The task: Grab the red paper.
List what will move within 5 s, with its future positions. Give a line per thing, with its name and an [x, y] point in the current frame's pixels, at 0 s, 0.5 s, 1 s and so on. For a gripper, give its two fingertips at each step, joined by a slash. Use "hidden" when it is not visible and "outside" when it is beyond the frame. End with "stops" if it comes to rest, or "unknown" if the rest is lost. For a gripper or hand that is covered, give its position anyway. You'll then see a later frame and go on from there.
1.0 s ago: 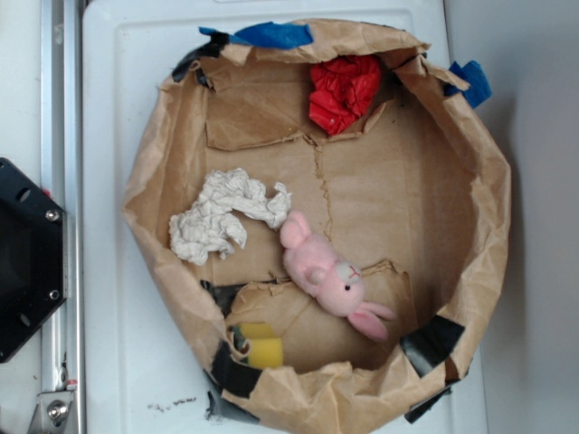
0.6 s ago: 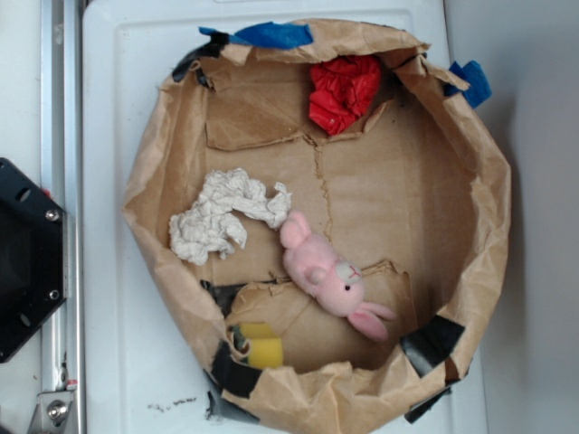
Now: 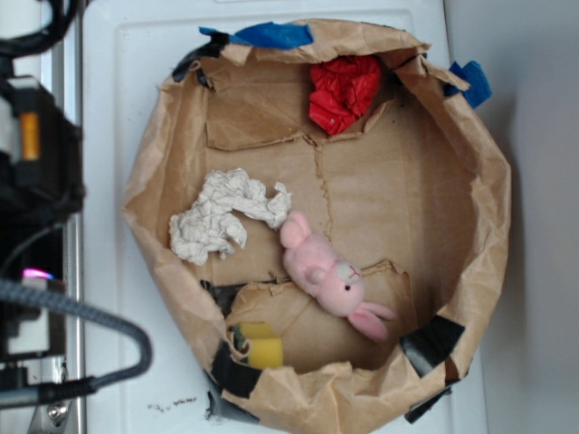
black robot gripper: outside outside [149, 280]/[121, 151] [293, 239]/[238, 126] [313, 219]/[261, 111] [358, 191]/[305, 93] [373, 161]/[317, 72] [372, 140]/[318, 64] [369, 132]/[318, 65] [359, 117]/[334, 81] [356, 112]/[338, 87]

